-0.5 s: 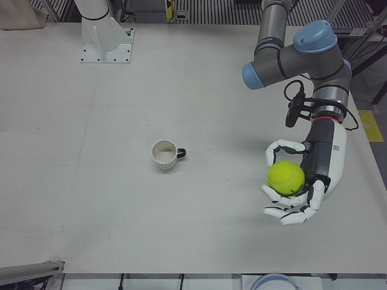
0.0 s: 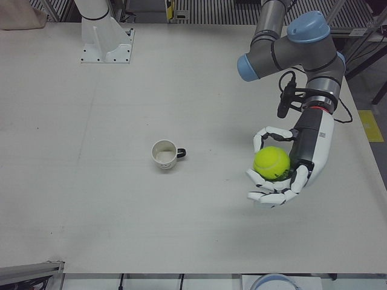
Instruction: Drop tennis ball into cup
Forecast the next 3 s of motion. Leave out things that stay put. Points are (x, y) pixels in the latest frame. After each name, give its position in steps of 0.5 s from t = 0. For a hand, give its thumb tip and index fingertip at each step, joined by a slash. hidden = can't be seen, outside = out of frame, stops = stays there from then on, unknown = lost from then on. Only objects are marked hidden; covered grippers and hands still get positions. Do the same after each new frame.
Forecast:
yellow tennis ball: (272, 163) (209, 151) (155, 140) (153, 141) (158, 146) (163, 152) (167, 156)
five-fingered robot hand: (257, 152)/(249, 195) (201, 140)/(185, 178) (152, 129)/(132, 165) (155, 130)/(142, 174) (187, 135)/(185, 188) (220, 139)/(229, 202) (244, 143)/(262, 213)

